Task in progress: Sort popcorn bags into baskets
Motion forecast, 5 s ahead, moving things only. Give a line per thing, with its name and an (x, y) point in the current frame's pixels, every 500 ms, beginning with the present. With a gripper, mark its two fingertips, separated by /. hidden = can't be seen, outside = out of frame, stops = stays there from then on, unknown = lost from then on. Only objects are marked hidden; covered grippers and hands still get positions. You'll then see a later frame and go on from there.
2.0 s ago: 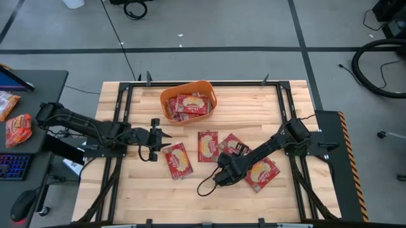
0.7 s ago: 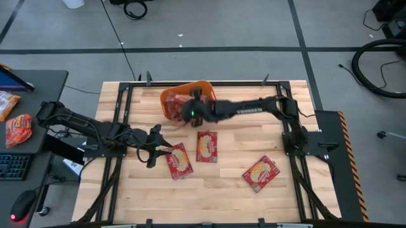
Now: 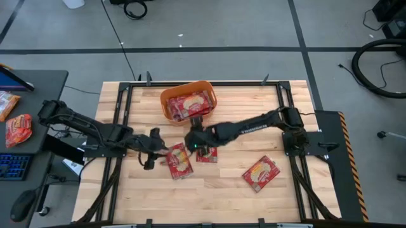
red popcorn bag: (178, 161) (178, 161) (179, 160) (183, 157) (190, 153) (194, 146) (197, 140) (199, 132) (196, 116) (193, 103) (191, 104)
robot's left gripper: (169, 150)/(168, 156) (168, 155)/(165, 161) (170, 153)/(167, 157) (172, 156)/(172, 156) (177, 153)/(177, 153) (178, 154)/(178, 154) (175, 151)/(175, 154) stops
robot's right gripper: (191, 137)/(190, 130) (199, 152)/(199, 145) (199, 155)/(199, 148) (192, 168)/(191, 161) (194, 169)/(193, 162) (195, 161)/(194, 154) (197, 155)/(197, 154) (203, 131)/(203, 130) (191, 111)/(191, 110) (205, 95)/(205, 90) (204, 102)/(203, 98)

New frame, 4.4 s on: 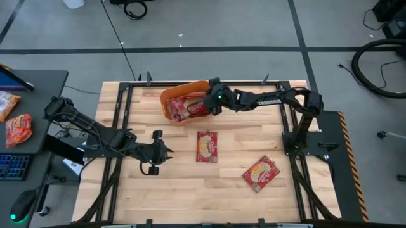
robot's left gripper: (173, 152)/(173, 157) (174, 152)/(173, 157) (174, 151)/(173, 156) (173, 150)/(173, 156) (173, 151)/(173, 156) (173, 150)/(173, 156) (177, 147)/(177, 152) (186, 145)/(185, 153) (192, 144)/(191, 151) stops
robot's right gripper: (204, 96)/(204, 92) (206, 99)/(206, 94) (200, 101)/(200, 101) (189, 105)/(189, 104) (203, 94)/(203, 90) (214, 88)/(214, 84) (205, 121)/(204, 117) (221, 147)/(218, 141) (217, 149)/(214, 146) (213, 151)/(210, 149) (208, 149)/(208, 149)

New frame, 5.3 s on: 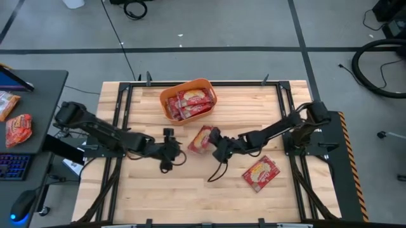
red popcorn bag: (202, 140) (195, 114) (189, 103) (188, 102) (190, 99) stops
red popcorn bag: (261, 174) (261, 174) (261, 174) (261, 174) (261, 174) (261, 174) (261, 174) (260, 173) (260, 173) (250, 163) (227, 139)
robot's left gripper: (183, 144)/(182, 152) (177, 144)/(178, 152) (178, 143)/(178, 151) (177, 144)/(177, 152) (176, 145)/(176, 153) (181, 144)/(180, 152) (182, 137)/(182, 145) (182, 140)/(181, 148) (180, 140)/(181, 148) (180, 141)/(180, 149) (176, 149)/(176, 157)
robot's right gripper: (208, 141)/(208, 141) (203, 116)/(203, 116) (193, 99)/(193, 98) (195, 111)/(195, 106) (222, 160)/(220, 154) (251, 188)/(251, 183) (269, 189)/(269, 183) (269, 183)/(269, 178) (268, 182)/(268, 179) (261, 178)/(261, 177) (234, 153)/(234, 153)

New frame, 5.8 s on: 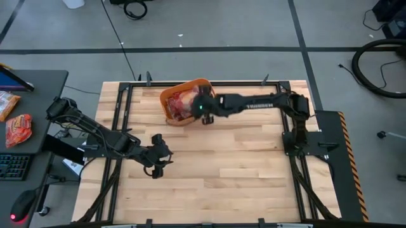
robot's left gripper: (173, 155)/(174, 162) (175, 155)/(176, 163) (175, 152)/(175, 160) (175, 149)/(174, 157) (170, 142)/(170, 150) (162, 134)/(163, 141) (160, 133)/(160, 140) (160, 135)/(160, 141) (160, 141)/(158, 149) stops
robot's right gripper: (198, 103)/(198, 103) (196, 101)/(196, 98) (201, 108)/(201, 104) (210, 122)/(211, 118) (227, 128)/(228, 125) (238, 126)/(239, 123) (244, 126)/(245, 123) (248, 122)/(249, 120) (250, 116)/(251, 114) stops

